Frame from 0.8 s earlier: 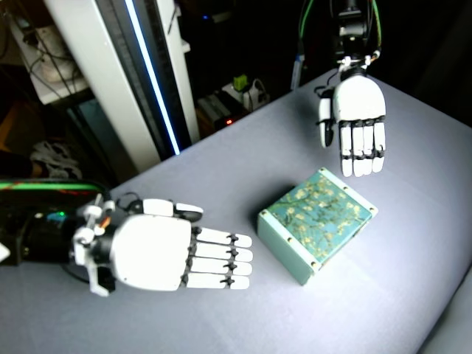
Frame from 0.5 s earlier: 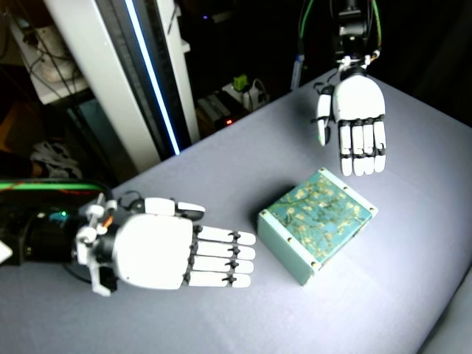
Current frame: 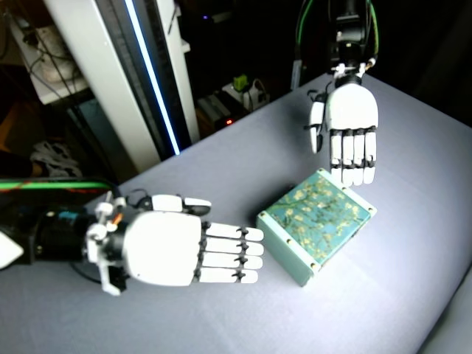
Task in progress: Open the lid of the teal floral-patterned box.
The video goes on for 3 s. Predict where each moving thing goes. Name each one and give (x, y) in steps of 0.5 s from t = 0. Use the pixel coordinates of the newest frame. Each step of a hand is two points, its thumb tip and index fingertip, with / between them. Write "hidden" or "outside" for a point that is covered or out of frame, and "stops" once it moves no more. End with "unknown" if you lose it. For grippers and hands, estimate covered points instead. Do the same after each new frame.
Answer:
teal floral box lid: (317, 218) (317, 218) (320, 218) (327, 219) (339, 223) (358, 229) (377, 236)
left robot hand: (210, 206)/(263, 235) (214, 207)/(265, 234) (219, 206)/(270, 232) (224, 202)/(279, 230) (235, 204)/(293, 236) (254, 215)/(316, 254) (273, 226)/(339, 272)
right robot hand: (316, 152)/(336, 184) (316, 154)/(337, 185) (316, 154)/(341, 185) (318, 152)/(348, 181) (324, 152)/(359, 181) (337, 156)/(375, 184) (350, 159)/(392, 187)

